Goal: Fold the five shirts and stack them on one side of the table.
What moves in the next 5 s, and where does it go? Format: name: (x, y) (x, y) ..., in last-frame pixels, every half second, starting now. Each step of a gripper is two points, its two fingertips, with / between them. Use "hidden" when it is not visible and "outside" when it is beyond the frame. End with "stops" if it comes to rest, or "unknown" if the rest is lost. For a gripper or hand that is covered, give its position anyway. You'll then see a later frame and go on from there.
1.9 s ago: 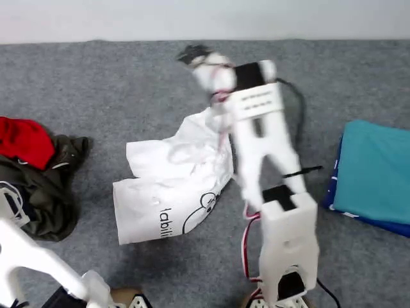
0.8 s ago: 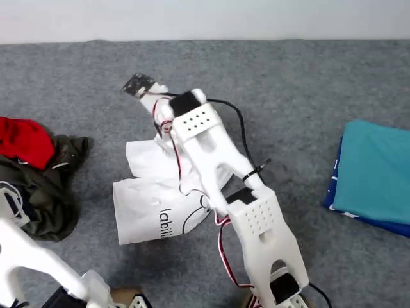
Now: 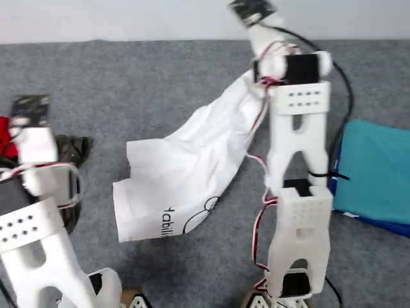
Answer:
white printed T-shirt: (189, 167) (205, 164) (206, 166) (206, 166) (206, 166) (204, 153) (203, 141) (202, 128) (217, 196) (222, 188) (224, 166)
left gripper: (72, 196)/(61, 196) (126, 173)/(111, 172) (165, 169)/(149, 167) (167, 174)/(157, 172) (169, 179)/(165, 176) (131, 147)/(125, 145) (93, 114)/(86, 114) (55, 82)/(47, 83) (41, 129)/(28, 130) (76, 121)/(66, 121) (115, 105)/(110, 105)
right gripper: (258, 88)/(263, 85) (285, 97)/(291, 94) (284, 107)/(290, 105) (284, 107)/(290, 105) (284, 107)/(290, 105) (315, 87)/(322, 85) (347, 68)/(354, 66) (378, 48)/(386, 46) (407, 147)/(409, 148) (378, 124)/(384, 123) (315, 82)/(322, 80)

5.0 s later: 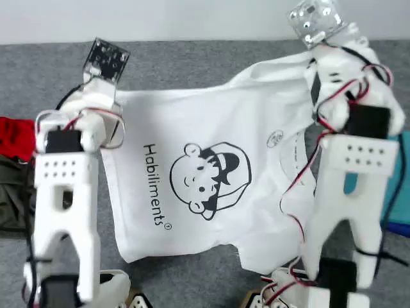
white printed T-shirt: (224, 166) (222, 137) (220, 151) (218, 172) (218, 178) stops
left gripper: (115, 105)/(110, 105) (118, 66)/(113, 66) (125, 104)/(120, 102) (127, 157)/(122, 153) (126, 173)/(122, 170) (127, 173)/(122, 170) (137, 173)/(130, 170) (151, 184)/(140, 176) (151, 181)/(143, 175) (147, 174)/(142, 170) (143, 164)/(138, 160)
right gripper: (315, 82)/(322, 80) (302, 57)/(309, 55) (299, 90)/(306, 88) (296, 145)/(302, 142) (299, 171)/(305, 168) (306, 178)/(312, 175) (300, 179)/(307, 176) (298, 180)/(305, 176) (293, 180)/(300, 177) stops

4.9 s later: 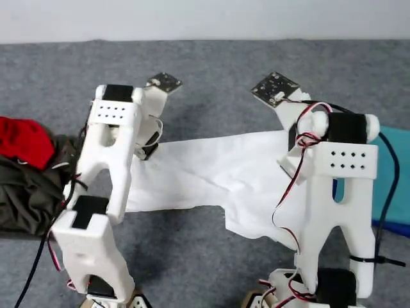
left gripper: (145, 163)/(140, 160) (138, 166)/(133, 162) (132, 172)/(127, 169) (135, 174)/(128, 171) (145, 171)/(136, 168) (146, 178)/(137, 173) (137, 178)/(131, 174) (138, 159)/(131, 155) (142, 147)/(135, 143) (138, 146)/(133, 142) (133, 140)/(128, 136)
right gripper: (291, 180)/(297, 176) (293, 182)/(299, 178) (291, 184)/(298, 181) (289, 179)/(296, 176) (286, 177)/(293, 174) (286, 181)/(293, 178) (286, 179)/(293, 176) (285, 174)/(291, 170) (283, 173)/(290, 169) (283, 178)/(290, 175) (283, 178)/(290, 175)

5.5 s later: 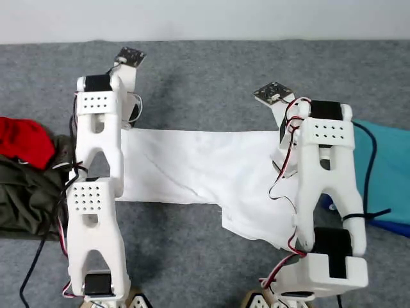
left gripper: (129, 133)/(124, 130) (138, 156)/(132, 153) (143, 178)/(137, 174) (139, 188)/(133, 184) (154, 182)/(148, 178) (142, 194)/(136, 190) (130, 206)/(124, 202) (140, 189)/(133, 185) (171, 177)/(164, 172) (223, 206)/(218, 199) (250, 239)/(247, 228)
right gripper: (283, 178)/(290, 175) (283, 179)/(290, 176) (283, 180)/(290, 176) (283, 180)/(290, 177) (284, 183)/(290, 180) (284, 187)/(291, 184) (285, 191)/(293, 187) (291, 190)/(298, 186) (313, 199)/(321, 196) (340, 225)/(349, 225) (347, 238)/(356, 239)

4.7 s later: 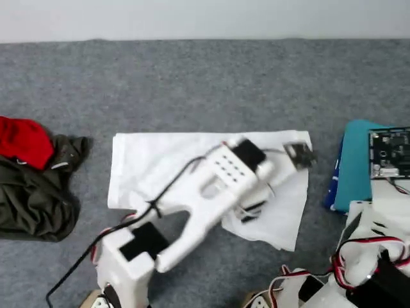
white printed T-shirt: (215, 179) (215, 179) (215, 178) (211, 173) (206, 167) stops
left gripper: (243, 223)/(239, 216) (255, 249)/(252, 235) (255, 236)/(252, 231) (255, 213)/(252, 208) (234, 173)/(231, 168) (232, 171)/(228, 166) (230, 169)/(226, 164) (224, 171)/(217, 166) (221, 154)/(214, 149) (187, 160)/(180, 156) (158, 167)/(150, 163)
right gripper: (346, 236)/(355, 237) (347, 239)/(356, 240) (346, 239)/(355, 240) (346, 239)/(355, 240) (345, 241)/(354, 241) (345, 241)/(354, 241) (345, 241)/(354, 241) (333, 236)/(342, 236) (310, 203)/(318, 201) (287, 183)/(296, 180) (270, 169)/(280, 166)

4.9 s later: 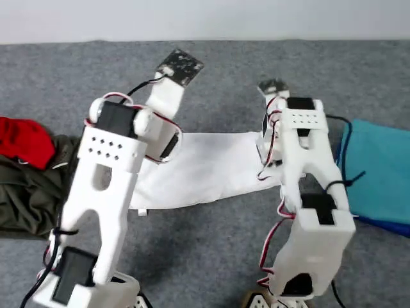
white printed T-shirt: (205, 167) (206, 168) (206, 168) (206, 168) (206, 168) (198, 167) (189, 167) (188, 166) (211, 163) (224, 162) (226, 161)
left gripper: (160, 166)/(152, 162) (150, 171)/(142, 168) (144, 172)/(131, 169) (138, 173)/(120, 170) (133, 174)/(108, 171) (133, 165)/(115, 162) (133, 156)/(122, 154) (147, 150)/(142, 148) (207, 153)/(202, 150) (240, 154)/(234, 150) (242, 144)/(233, 140)
right gripper: (268, 166)/(279, 164) (278, 179)/(286, 176) (288, 170)/(297, 168) (299, 161)/(307, 159) (309, 152)/(318, 150) (312, 153)/(320, 151) (314, 153)/(322, 152) (323, 154)/(332, 153) (348, 156)/(357, 156) (353, 157)/(361, 157) (344, 158)/(353, 158)

